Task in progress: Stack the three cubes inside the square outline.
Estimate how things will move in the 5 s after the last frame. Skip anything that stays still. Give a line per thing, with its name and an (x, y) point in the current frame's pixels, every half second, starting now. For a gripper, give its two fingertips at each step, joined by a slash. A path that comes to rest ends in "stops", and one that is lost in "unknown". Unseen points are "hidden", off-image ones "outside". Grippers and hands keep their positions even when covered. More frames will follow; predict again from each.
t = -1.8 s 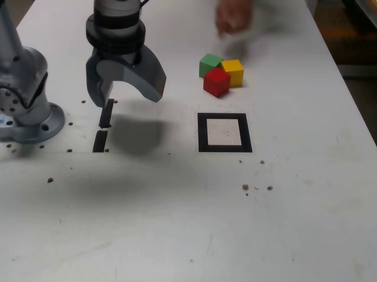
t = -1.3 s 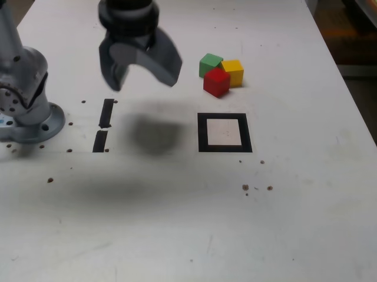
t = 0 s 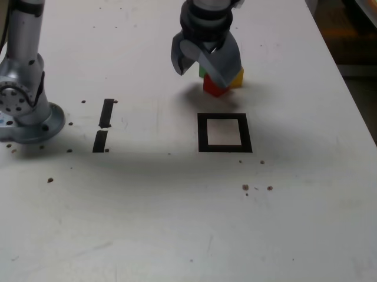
red cube: (217, 82) (217, 82) (214, 82) (203, 78) (197, 85) (212, 107) (218, 116) (220, 123) (226, 129) stops
gripper: (226, 94)/(189, 69) (230, 98)/(198, 76) (222, 95)/(203, 82) (208, 88)/(201, 85) (190, 98)/(182, 94) (206, 111)/(198, 110) (218, 122)/(210, 120) (219, 130)/(209, 128) (251, 136)/(208, 127) (253, 109)/(201, 99) (286, 32)/(234, 48)

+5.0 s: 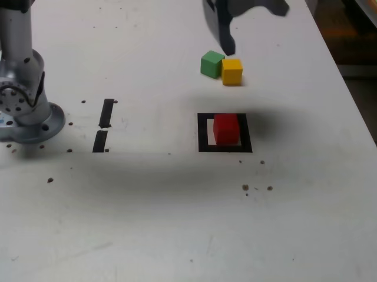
green cube: (213, 65) (213, 65) (213, 65) (213, 65) (213, 65) (212, 65) (211, 64) (206, 63) (200, 62) stops
gripper: (286, 32)/(234, 48) (225, 51)/(195, 69) (232, 50)/(217, 77) (226, 45)/(221, 76) (242, 62)/(237, 91) (239, 66)/(234, 90) (240, 76)/(237, 91) (230, 72)/(229, 81) (261, 48)/(251, 55) (232, 98)/(214, 95) (242, 118)/(224, 116)

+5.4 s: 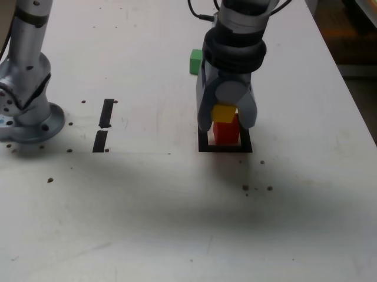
green cube: (200, 62) (200, 62) (200, 62) (200, 62) (200, 62) (200, 62) (200, 62) (200, 62) (200, 62) (188, 46) (168, 19)
gripper: (232, 125)/(214, 124) (236, 127)/(219, 126) (261, 130)/(214, 127) (253, 110)/(199, 106) (220, 82)/(162, 74) (203, 68)/(151, 63) (205, 53)/(159, 44) (221, 72)/(182, 64) (207, 78)/(186, 73) (191, 65)/(186, 64) (168, 31)/(162, 30)

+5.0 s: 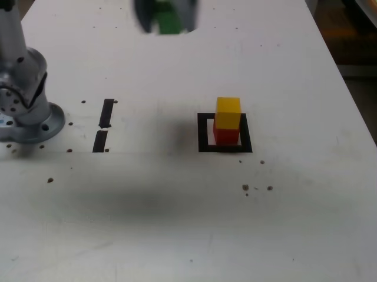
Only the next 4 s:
green cube: (168, 19) (191, 46) (213, 72) (222, 83) (228, 90) (233, 96) stops
gripper: (168, 31)/(162, 30) (203, 78)/(197, 77) (213, 85)/(207, 83) (224, 94)/(219, 93) (239, 106)/(219, 101) (265, 111)/(215, 98) (220, 92)/(165, 75) (184, 82)/(130, 79) (149, 109)/(100, 99)

